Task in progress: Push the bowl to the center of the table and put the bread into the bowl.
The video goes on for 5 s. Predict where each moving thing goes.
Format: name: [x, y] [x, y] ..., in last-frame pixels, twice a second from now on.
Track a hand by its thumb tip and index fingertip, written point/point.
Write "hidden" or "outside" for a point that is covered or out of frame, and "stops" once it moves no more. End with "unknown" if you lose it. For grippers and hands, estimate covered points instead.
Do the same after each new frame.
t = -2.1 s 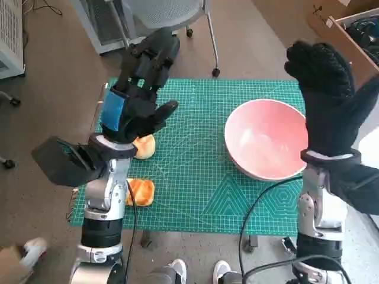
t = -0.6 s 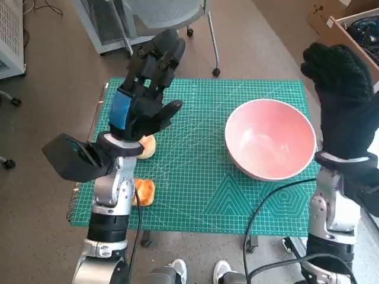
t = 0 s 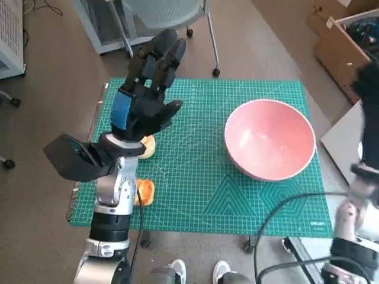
pink bowl: [269, 140] [269, 140] [267, 140] [255, 142] [234, 145] [220, 144] [216, 144] stops
hand on the left: [181, 102]/[183, 40] [179, 101]/[181, 39] [174, 100]/[175, 37] [168, 100]/[166, 36] [161, 102]/[157, 39] [158, 104]/[151, 42] [156, 105]/[148, 43] [154, 105]/[147, 43] [150, 111]/[142, 41] [137, 142]/[144, 76] [125, 174]/[145, 119]
hand on the right: [378, 93]/[378, 63] [378, 101]/[378, 80] [369, 105]/[347, 93] [339, 105]/[310, 98] [309, 97]/[282, 93] [293, 90]/[266, 87] [294, 83]/[266, 80] [322, 75]/[290, 66] [357, 69]/[316, 48] [361, 68]/[318, 45] [352, 67]/[310, 47]

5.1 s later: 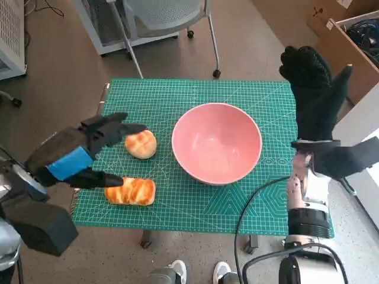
long ridged bread: [128, 192] [128, 192] [128, 192] [128, 192] [127, 194] [123, 192] [131, 154] [170, 149] [208, 143] [214, 159] [219, 144]
hand on the left: [123, 181]/[146, 127] [125, 193]/[148, 142] [128, 204]/[150, 158] [130, 213]/[152, 171] [129, 214]/[150, 179] [124, 208]/[148, 182] [139, 174]/[159, 141] [174, 168]/[197, 138] [209, 163]/[235, 135] [204, 162]/[235, 124] [204, 154]/[233, 105]
hand on the right: [350, 66]/[308, 47] [349, 66]/[307, 47] [348, 65]/[307, 47] [348, 65]/[306, 47] [348, 66]/[305, 47] [348, 68]/[307, 48] [347, 70]/[305, 50] [352, 73]/[310, 52] [358, 76]/[315, 53] [365, 81]/[322, 56] [361, 80]/[319, 57]

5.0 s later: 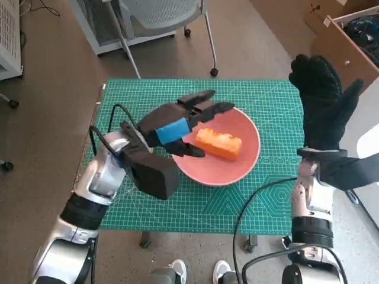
round bread bun: [139, 144] [139, 144] [139, 144] [139, 144] [139, 144] [139, 144] hidden [145, 130] [159, 130] [182, 130] [206, 131]
hand on the left: [204, 154]/[233, 105] [170, 128]/[187, 70] [141, 125]/[153, 67] [137, 135]/[148, 84] [140, 147]/[152, 102] [142, 157]/[155, 119] [145, 156]/[158, 125] [146, 148]/[162, 121] [160, 147]/[179, 119] [183, 149]/[205, 117] [206, 152]/[231, 115]
hand on the right: [361, 80]/[319, 57] [357, 81]/[315, 58] [355, 80]/[314, 58] [354, 78]/[313, 57] [356, 77]/[314, 55] [359, 75]/[316, 53] [361, 77]/[318, 54] [360, 79]/[317, 56] [359, 82]/[316, 58] [358, 84]/[315, 61] [356, 87]/[314, 63]

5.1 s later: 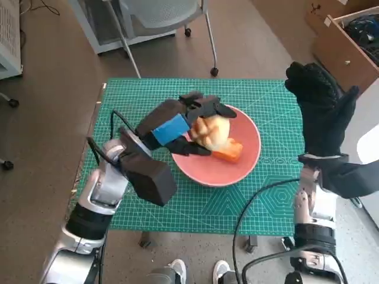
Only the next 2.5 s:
round bread bun: [210, 131] [217, 146] [208, 162] [210, 163] stops
hand on the left: [210, 153]/[236, 115] [216, 152]/[235, 95] [211, 142]/[217, 72] [186, 117]/[186, 47] [171, 103]/[169, 35] [165, 98]/[162, 33]
hand on the right: [356, 88]/[313, 64] [365, 89]/[318, 63] [366, 91]/[316, 60] [366, 91]/[316, 59] [364, 86]/[313, 56] [359, 80]/[309, 51]

